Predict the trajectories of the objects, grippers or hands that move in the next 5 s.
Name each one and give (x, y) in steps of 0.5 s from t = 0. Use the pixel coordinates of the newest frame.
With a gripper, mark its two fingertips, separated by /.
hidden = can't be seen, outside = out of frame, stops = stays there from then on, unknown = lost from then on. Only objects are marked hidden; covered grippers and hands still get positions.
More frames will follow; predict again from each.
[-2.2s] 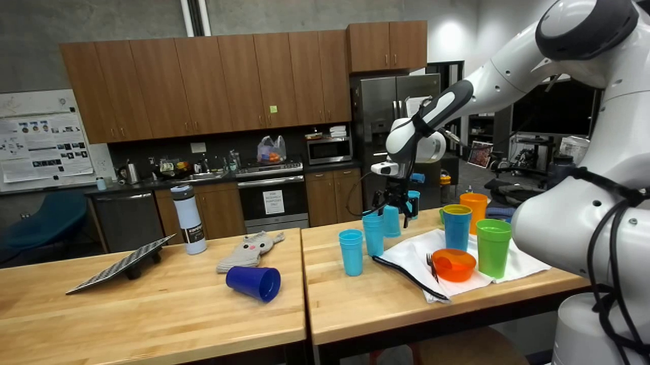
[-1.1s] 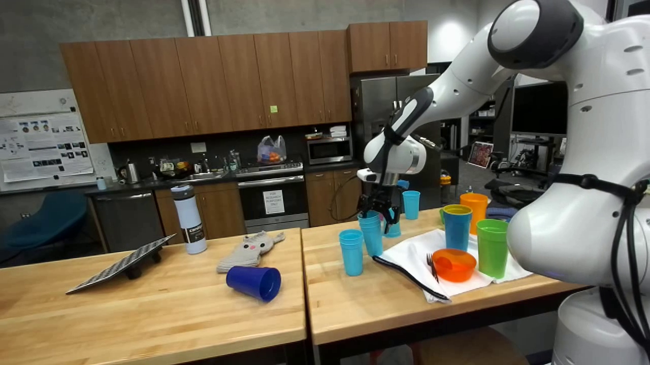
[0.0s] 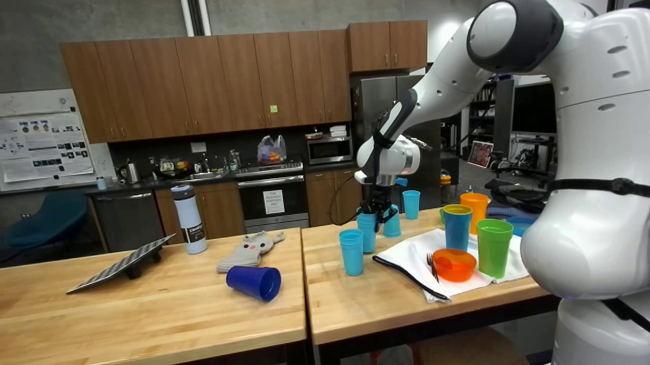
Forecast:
stack of light blue plastic cups: (367, 232) (366, 219) (360, 199) (363, 180) (368, 182) (359, 197) (347, 199) (340, 201) (341, 203) (341, 204) (342, 208)
gripper: (374, 231)/(376, 232) (374, 220)/(376, 221) (368, 203)/(370, 203) (371, 181)/(374, 182) (377, 182)/(380, 183) (367, 197)/(370, 197) (356, 201)/(359, 201) (346, 201)/(348, 202) (351, 203)/(353, 203) (351, 204)/(353, 204) (351, 209)/(354, 209)

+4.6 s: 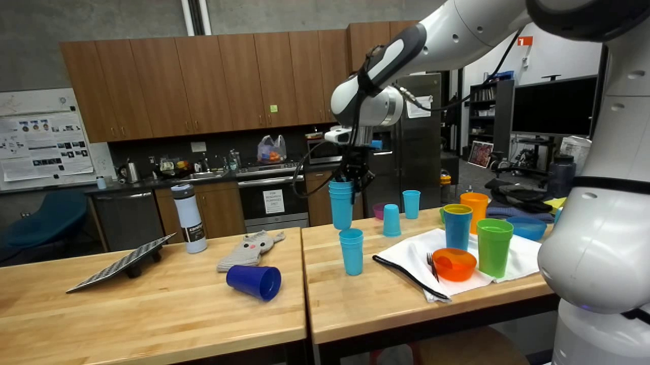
stack of light blue plastic cups: (341, 205) (343, 209) (349, 210) (355, 209) (355, 208) (354, 209) (354, 220) (353, 231) (352, 237) stops
gripper: (350, 204)/(353, 205) (352, 209)/(354, 210) (358, 210)/(361, 211) (365, 211)/(368, 212) (363, 209)/(366, 209) (363, 208)/(365, 209) (358, 208)/(369, 210) (358, 208)/(369, 210) (359, 204)/(379, 209) (374, 189)/(399, 198) (386, 188)/(411, 197)

